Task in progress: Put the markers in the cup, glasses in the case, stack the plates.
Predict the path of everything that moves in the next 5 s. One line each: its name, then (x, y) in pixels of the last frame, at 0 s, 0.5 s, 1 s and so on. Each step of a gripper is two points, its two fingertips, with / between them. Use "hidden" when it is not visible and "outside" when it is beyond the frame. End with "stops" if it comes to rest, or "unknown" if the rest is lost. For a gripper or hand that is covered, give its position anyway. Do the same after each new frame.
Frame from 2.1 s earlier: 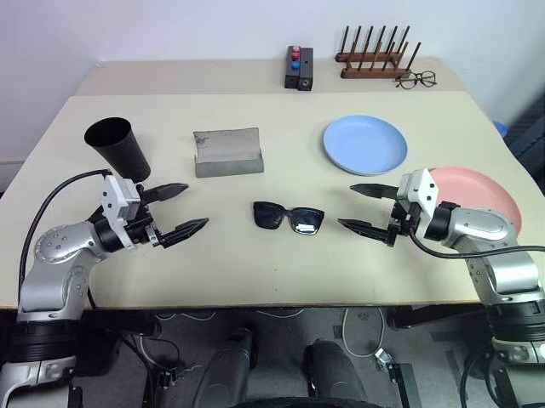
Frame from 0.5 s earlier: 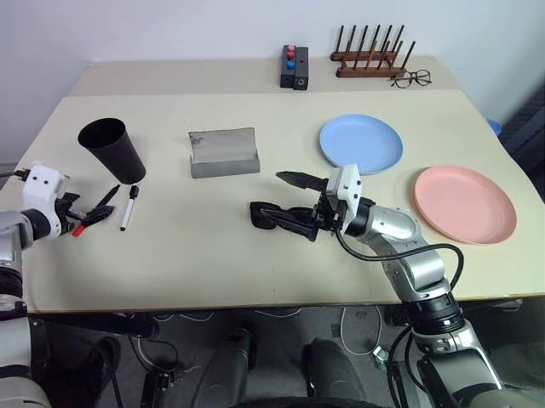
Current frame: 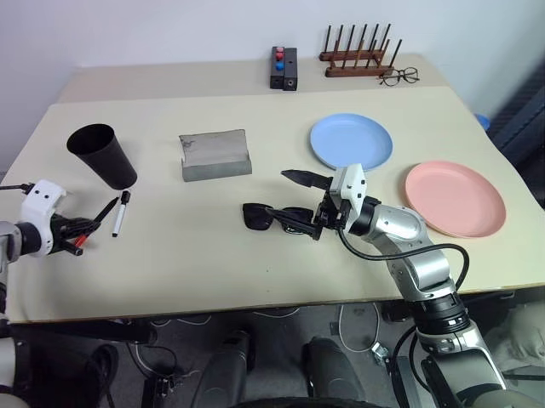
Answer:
black marker with red cap: (95, 223) (61, 268) (72, 259) (72, 259) (66, 270) (90, 201) (111, 119) (97, 108) hidden hidden hidden
white marker with black cap: (121, 213) (116, 217) (126, 211) (126, 211) (122, 213) (123, 212) (128, 209) stops
pink plate: (456, 199) (450, 196) (461, 202) (461, 202) (457, 200) (459, 201) (463, 204) stops
left gripper: (95, 224)/(101, 224) (65, 267)/(70, 266) (83, 267)/(89, 266) (98, 245)/(103, 245) (91, 249)/(95, 248) (100, 176)/(105, 177) (108, 95)/(112, 97) (87, 82)/(93, 84) (77, 91)/(103, 96) (100, 119)/(136, 132) (119, 154)/(148, 167)

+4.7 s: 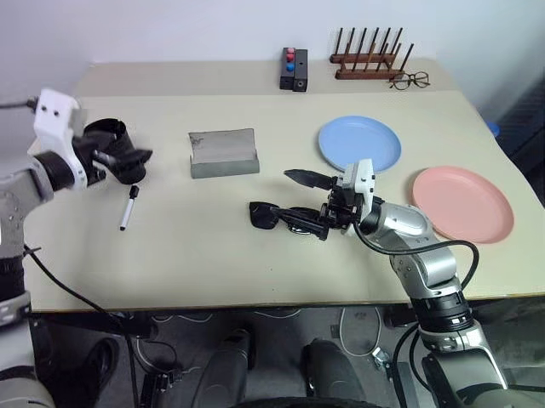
white marker with black cap: (130, 207) (130, 207) (130, 207) (129, 212) (114, 236) (103, 253) (99, 257) (117, 214) (140, 159) (132, 107) (83, 80)
left gripper: (118, 136)/(152, 152) (121, 166)/(145, 176) (124, 196)/(138, 201) (126, 224)/(131, 224) (118, 241)/(123, 241) (109, 247)/(114, 246) (126, 240)/(131, 239) (139, 194)/(144, 194) (151, 137)/(155, 139) (130, 80)/(135, 84) (72, 48)/(78, 51)
right gripper: (284, 173)/(269, 208) (284, 173)/(269, 209) (284, 174)/(269, 210) (284, 175)/(270, 211) (280, 182)/(271, 222) (278, 190)/(272, 235) (276, 190)/(270, 234) (282, 181)/(273, 224) (290, 169)/(279, 211) (295, 156)/(281, 196) (298, 144)/(280, 179)

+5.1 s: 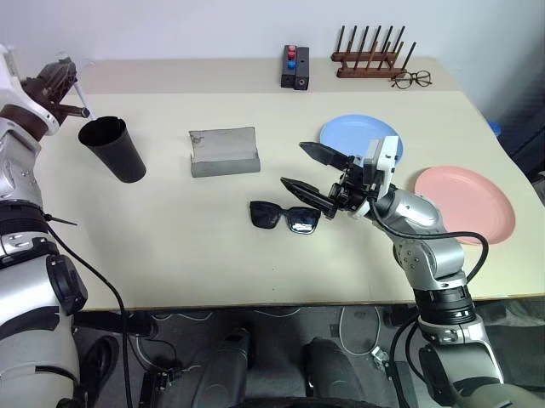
white marker with black cap: (80, 92) (106, 141) (109, 145) hidden (100, 148) (100, 148) (100, 148) (100, 148) (101, 148) (102, 147) (109, 145)
gray glasses case: (225, 154) (225, 154) (225, 154) (220, 154) (220, 154) (218, 162) (209, 183) (200, 203) (195, 214) stops
left gripper: (67, 59)/(74, 63) (68, 99)/(93, 99) (96, 70)/(135, 82) (213, 133)/(232, 158) (219, 161)/(237, 182) (226, 176)/(231, 180) (210, 196)/(216, 204) (195, 216)/(200, 227) (192, 223)/(194, 241) (201, 215)/(194, 247) (263, 183)/(257, 217)
right gripper: (299, 144)/(280, 178) (299, 145)/(280, 179) (301, 143)/(282, 176) (315, 135)/(291, 165) (321, 136)/(295, 165) (320, 134)/(295, 164) (318, 136)/(294, 166) (317, 137)/(292, 168) (310, 157)/(291, 191) (306, 178)/(292, 217) (328, 185)/(315, 221)

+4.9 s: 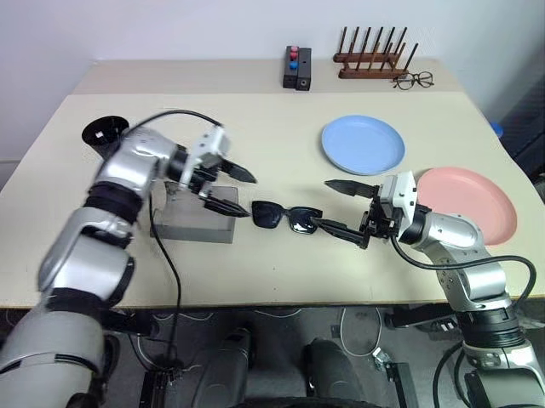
black sunglasses: (286, 217) (286, 217) (287, 218) (286, 212) (244, 175) (205, 197) (184, 215) (191, 222) stops
left gripper: (257, 181)/(251, 215) (287, 191)/(282, 224) (290, 209)/(287, 217) (288, 204)/(286, 210) (247, 168)/(247, 174) (208, 192)/(208, 198) (188, 211)/(187, 217) (196, 216)/(195, 231) (202, 193)/(198, 221) (200, 160)/(198, 174) (206, 177)/(205, 180)
right gripper: (324, 182)/(311, 218) (345, 199)/(330, 233) (346, 194)/(329, 227) (338, 188)/(322, 223) (331, 187)/(316, 222) (329, 189)/(314, 224) (328, 190)/(314, 225) (328, 190)/(314, 225) (328, 190)/(314, 225) (320, 191)/(307, 226) (314, 187)/(301, 222)

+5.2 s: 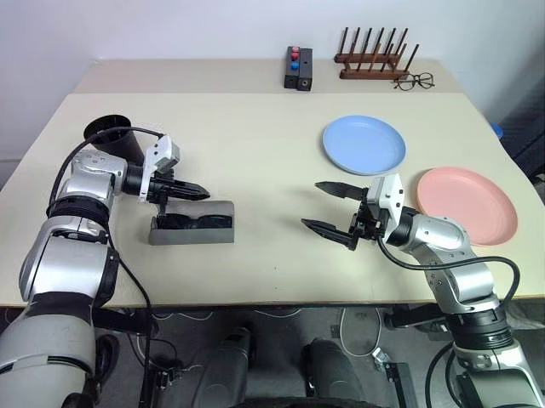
gray glasses case: (192, 223) (191, 227) (191, 231) (191, 235) stops
pink plate: (467, 206) (467, 206) (467, 206) (467, 206) (456, 182) (442, 153) (404, 126) (379, 139) (370, 145) stops
crumpled white paper: hidden hidden hidden (399, 224) (399, 224) (399, 224) (399, 224) (399, 224) (398, 221) (395, 213) (392, 206)
left gripper: (209, 194)/(209, 196) (219, 183)/(220, 196) (233, 168)/(235, 193) (247, 153)/(250, 190) (243, 153)/(250, 189) (237, 148)/(249, 183) (230, 145)/(247, 178) (228, 149)/(248, 181) (235, 157)/(250, 191) (240, 161)/(253, 197) (245, 166)/(257, 203)
right gripper: (314, 184)/(301, 219) (340, 181)/(322, 212) (372, 177)/(349, 203) (404, 173)/(376, 195) (416, 174)/(395, 190) (415, 163)/(404, 170) (388, 144)/(380, 150) (372, 136)/(351, 154) (375, 139)/(351, 158) (383, 167)/(370, 178) (392, 194)/(388, 199)

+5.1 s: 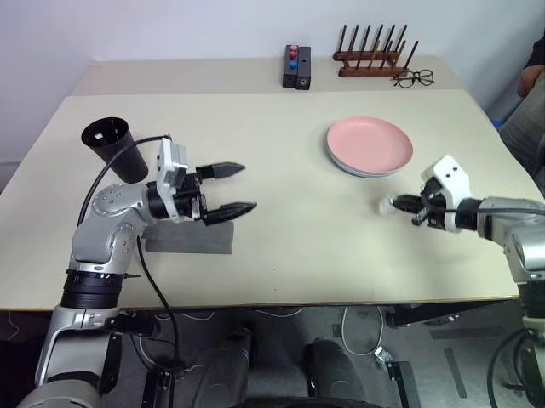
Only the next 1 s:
crumpled white paper: (392, 205) (379, 155) (376, 151)
left gripper: (246, 167)/(257, 204) (236, 151)/(255, 184) (222, 152)/(243, 185)
right gripper: (393, 200)/(392, 203) (380, 150)/(378, 154) (376, 123)/(359, 140)

